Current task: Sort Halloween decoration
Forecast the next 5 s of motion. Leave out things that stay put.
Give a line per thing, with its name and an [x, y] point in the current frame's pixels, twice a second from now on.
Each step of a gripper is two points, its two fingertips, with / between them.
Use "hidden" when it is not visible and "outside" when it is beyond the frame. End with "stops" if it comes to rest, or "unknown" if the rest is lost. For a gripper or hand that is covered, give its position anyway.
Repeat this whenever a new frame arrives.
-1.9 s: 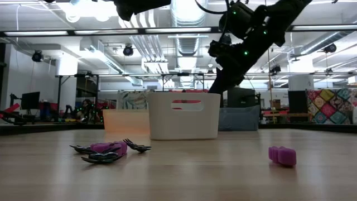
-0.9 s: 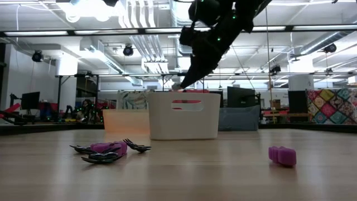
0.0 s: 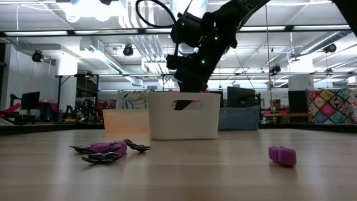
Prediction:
robot's left gripper: outside outside [139, 18]/[137, 9] [109, 43]/[98, 30] [81, 110]/[67, 106] [81, 105]/[51, 95] [105, 110]/[81, 107] [110, 131]/[96, 136] [104, 149]/[92, 156] [107, 147]/[96, 154] [105, 149]/[101, 152]
robot's right gripper: [179, 109]/[179, 109] [178, 109]/[179, 109] [185, 87]/[186, 88] [214, 41]/[212, 44] [249, 16]/[243, 23] [266, 35]/[258, 42] [270, 35]/[261, 43] [268, 36]/[259, 43] [266, 37]/[258, 43] [262, 38]/[255, 44] [260, 40]/[254, 46]

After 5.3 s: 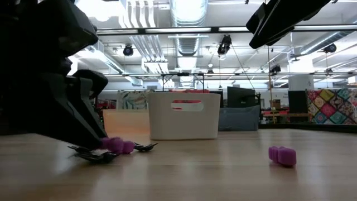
purple plastic decoration: [112, 145] [112, 89] [132, 44] [139, 73] [137, 99] hidden hidden hidden hidden hidden hidden
robot's left gripper: [106, 143]/[102, 145] [105, 102]/[101, 102] [130, 42]/[130, 41] [131, 76]/[132, 76] [130, 104]/[131, 104] [128, 108]/[128, 109] [128, 105]/[131, 106] [144, 60]/[145, 56] [147, 13]/[147, 8] [150, 3]/outside outside
robot's right gripper: [260, 40]/[254, 46] [261, 40]/[254, 46] [261, 41]/[254, 46] [248, 45]/[243, 48] [239, 52]/[235, 54] [238, 53]/[235, 55] [237, 54]/[234, 56] [228, 60]/[227, 62] [242, 33]/[242, 42] [301, 52]/[302, 60] outside

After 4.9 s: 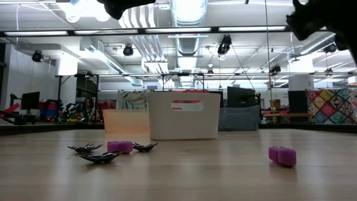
robot's left gripper: outside outside [155, 1]/outside [155, 1]/outside [157, 1]/outside outside [230, 11]/[230, 11] [283, 47]/[283, 47] [301, 72]/[301, 72] [306, 71]/[306, 71] [328, 83]/[328, 83]
robot's right gripper: outside outside outside outside [337, 126]/[337, 126] [337, 95]/[337, 95] outside outside outside outside outside

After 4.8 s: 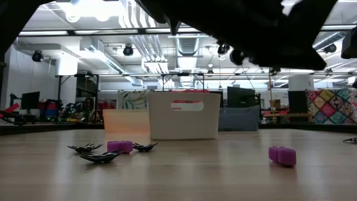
robot's left gripper: [318, 66]/[318, 66] [338, 97]/[338, 97] [342, 108]/[342, 108] [341, 111]/[341, 111] [344, 109]/[344, 109] [346, 108]/[346, 108] [354, 91]/[354, 91] [351, 100]/[351, 100] [346, 103]/[346, 103] [343, 107]/[343, 107] [334, 109]/[334, 109]

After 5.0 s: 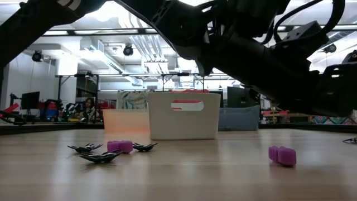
black plastic spider: [353, 141] [353, 141] [353, 141] [353, 141] [324, 144] [304, 146] [303, 146] [304, 146] [302, 146] [300, 117] [299, 95]
robot's left gripper: [334, 109]/[334, 109] [332, 115]/[332, 115] [328, 122]/[328, 122] [337, 108]/[337, 108] [320, 89]/[320, 89] [276, 118]/[276, 118] [300, 124]/[300, 124] [296, 144]/[296, 144] [291, 145]/[291, 145] [288, 108]/[288, 108] [262, 120]/[262, 120]
robot's right gripper: outside outside [356, 132]/[356, 132] outside [352, 131]/[352, 131] [354, 111]/[354, 111] [329, 134]/[329, 134] [315, 139]/[314, 139] [303, 144]/[303, 144] [291, 106]/[291, 106] [324, 106]/[324, 106]

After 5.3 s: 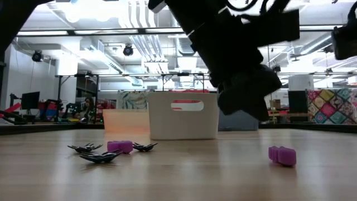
robot's left gripper: [262, 114]/[262, 114] [270, 91]/[270, 91] [270, 74]/[270, 74] [265, 33]/[265, 33] [265, 31]/[265, 31] [261, 25]/[261, 25] outside outside outside stops

